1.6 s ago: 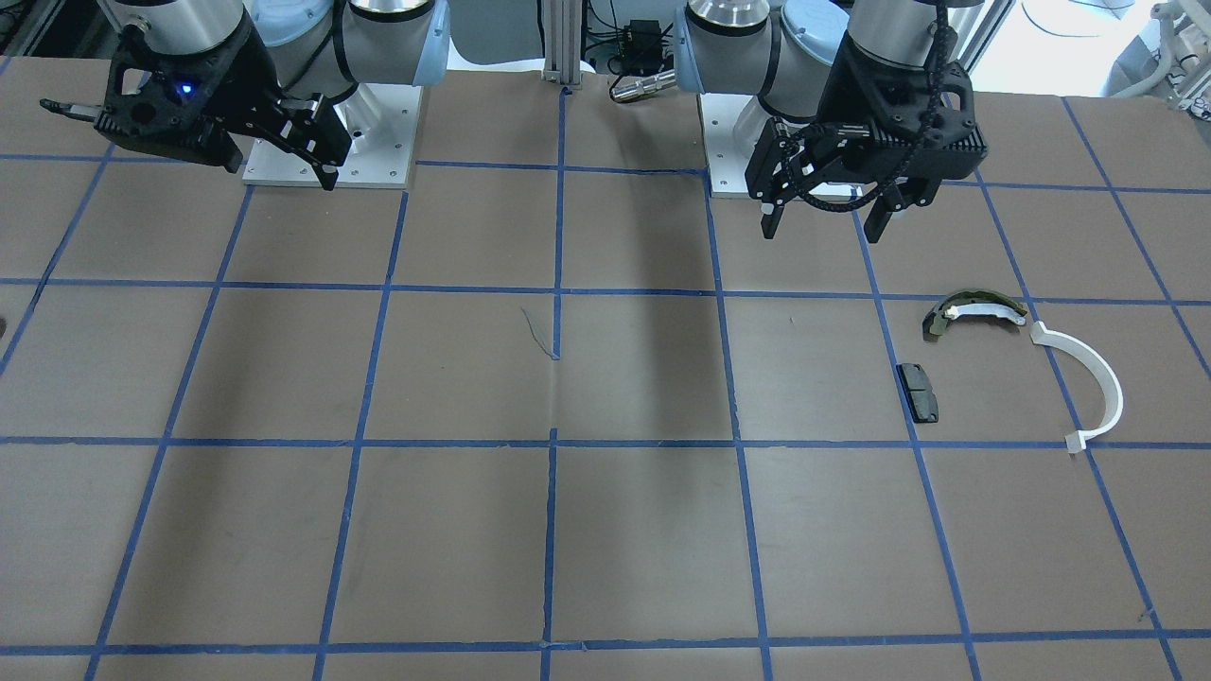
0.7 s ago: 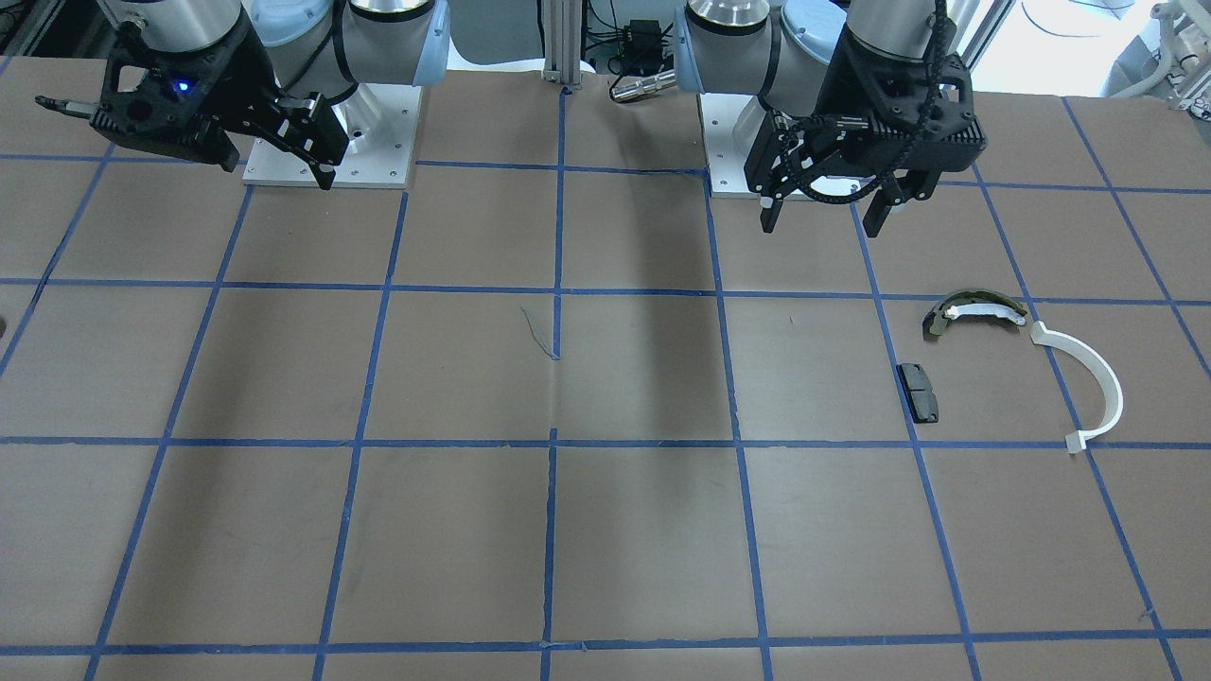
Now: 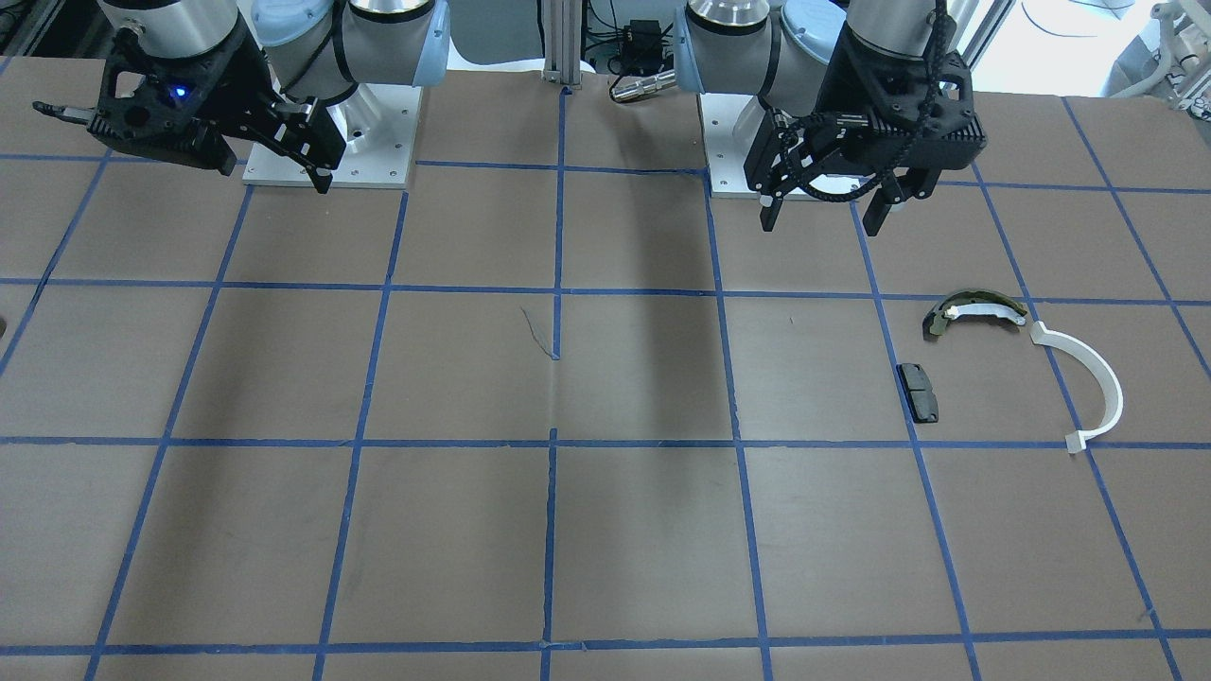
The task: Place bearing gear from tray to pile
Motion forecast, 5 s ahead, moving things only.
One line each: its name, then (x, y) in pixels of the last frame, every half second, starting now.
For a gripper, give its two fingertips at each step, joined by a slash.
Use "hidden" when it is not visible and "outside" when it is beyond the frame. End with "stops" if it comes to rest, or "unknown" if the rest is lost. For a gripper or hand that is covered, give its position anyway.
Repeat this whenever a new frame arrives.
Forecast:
robot's right gripper: (322, 186)/(234, 168) (287, 198)/(196, 185) (166, 193)/(66, 198) (72, 190)/outside outside outside outside outside outside outside outside

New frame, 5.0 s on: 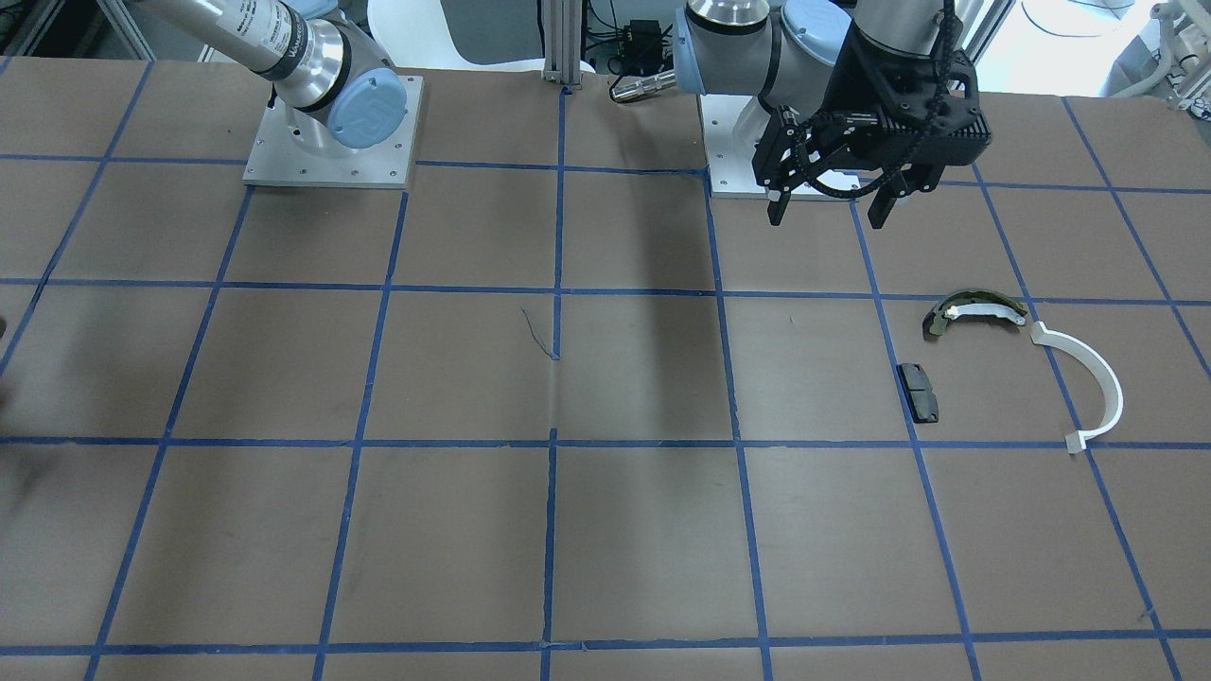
robot's left gripper: (868, 224)/(777, 221) (868, 224)/(777, 220) (868, 224)/(777, 220) (868, 224)/(777, 220) (868, 224)/(777, 220) (868, 224)/(776, 220) (868, 224)/(776, 220) (867, 224)/(776, 220) (866, 227)/(775, 223) (853, 259)/(770, 257) (819, 328)/(747, 329)
robot's right gripper: outside outside outside outside outside outside (219, 422)/(197, 429) (444, 416)/(424, 419) (562, 409)/(544, 410) (578, 390)/(561, 391) (580, 393)/(526, 394)

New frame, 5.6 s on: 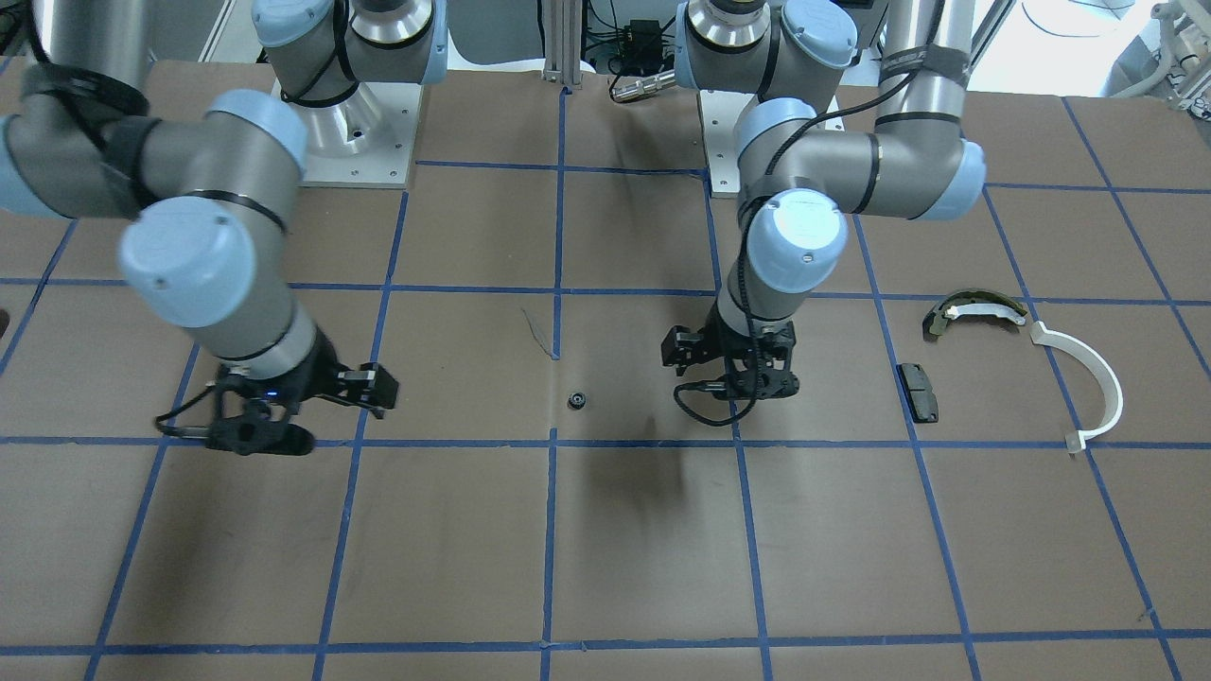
small black bearing gear: (577, 401) hidden hidden hidden hidden hidden hidden hidden hidden hidden (973, 411)
robot's left gripper: (752, 364)/(687, 367) (640, 385)/(576, 388) (607, 393)/(543, 395) (608, 400)/(544, 401) (603, 405)/(560, 407) (613, 418)/(592, 419) (751, 419)/(726, 420) (938, 393)/(913, 392) (1014, 402)/(992, 401) (999, 410)/(978, 409) (1030, 407)/(969, 404)
robot's right gripper: (388, 408)/(312, 403) (165, 379)/(87, 371) (6, 323)/outside outside outside outside outside outside outside outside outside

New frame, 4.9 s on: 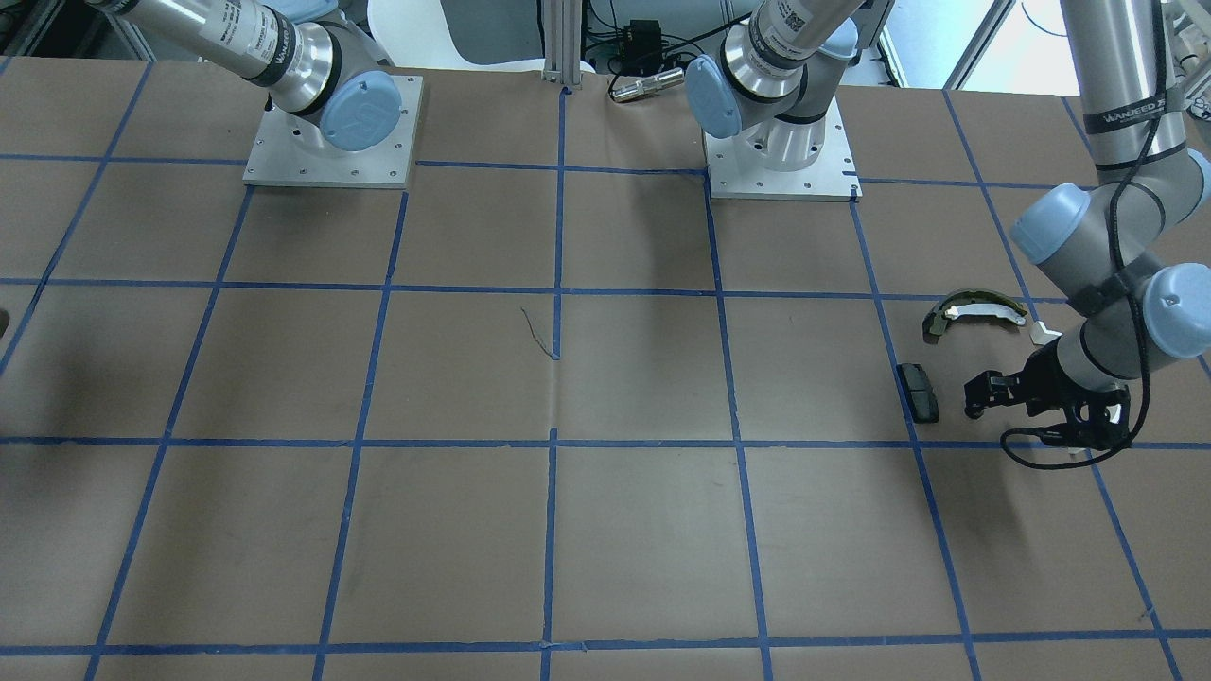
robot's left gripper: (1020, 411)/(970, 408) (1047, 380)/(979, 376) (1002, 316)/(926, 320) (883, 251)/(797, 254) (852, 239)/(760, 236) (850, 240)/(758, 236) (851, 238)/(759, 234) (847, 240)/(757, 236) (839, 266)/(752, 262) (742, 339)/(667, 339) (648, 370)/(582, 374)
robot's right gripper: outside outside outside (38, 369)/(26, 370) (283, 380)/(271, 379) (469, 382)/(458, 380) (552, 373)/(543, 371) (577, 368)/(565, 366) (580, 372)/(529, 362) (455, 339)/(381, 328) (323, 296)/(242, 285)

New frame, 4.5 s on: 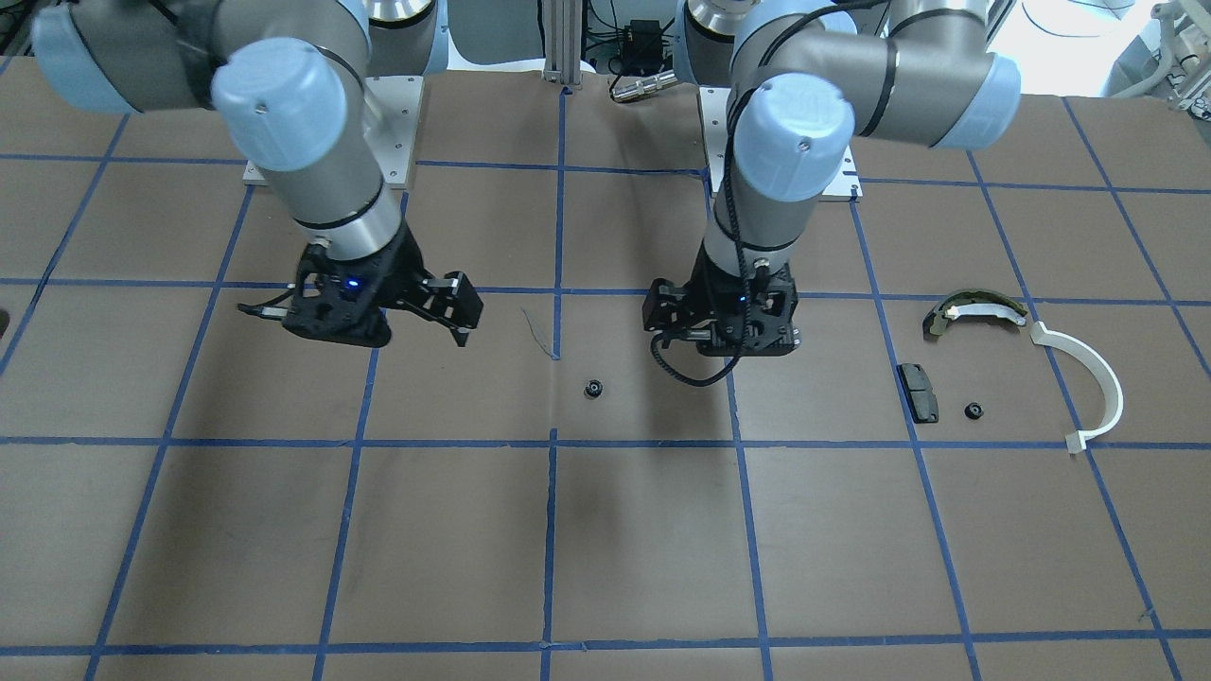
robot's left gripper: (746, 337)/(670, 338) (649, 370)/(583, 374) (621, 389)/(558, 393) (619, 397)/(562, 399) (605, 401)/(588, 402) (608, 398)/(590, 398) (688, 412)/(669, 413) (855, 420)/(836, 420) (957, 416)/(939, 416) (1012, 426)/(995, 425) (1024, 420)/(1004, 418)
robot's right gripper: (460, 340)/(386, 329) (325, 298)/(245, 287) (283, 252)/(194, 240) (296, 237)/(208, 228) (320, 233)/(231, 228) (318, 225)/(227, 218) stops

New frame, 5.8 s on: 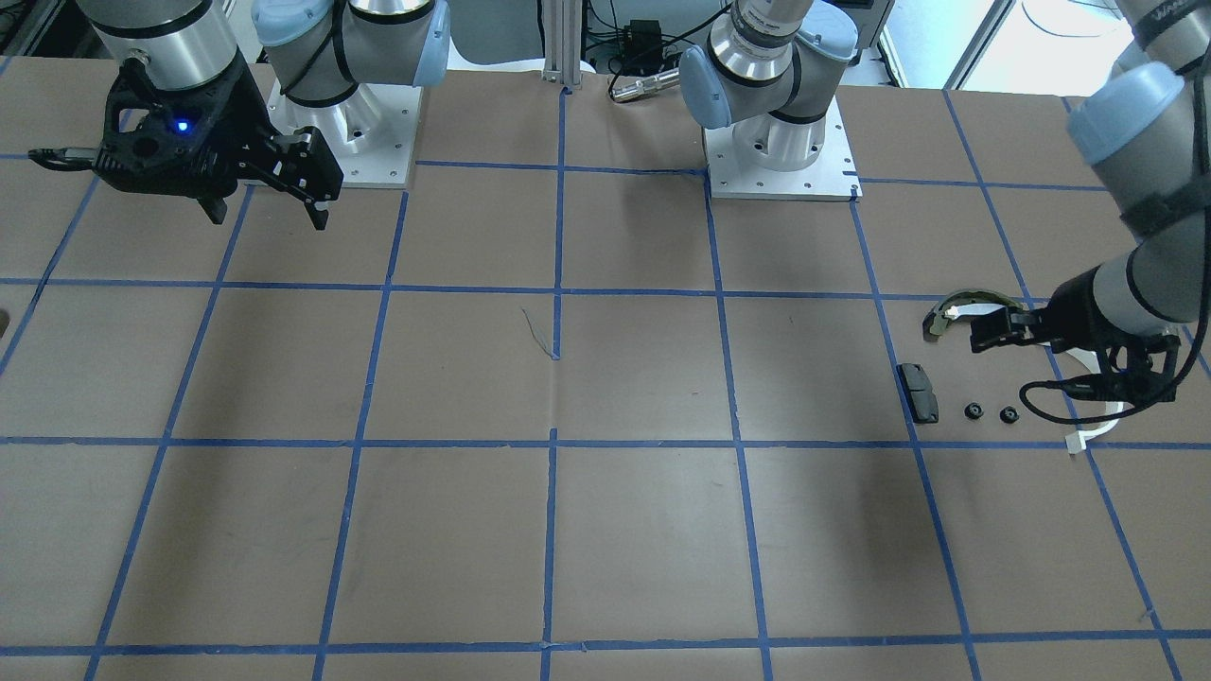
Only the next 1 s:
robot's left gripper: (1047, 348)/(974, 346) (970, 244)/(887, 248) (879, 261)/(783, 255)

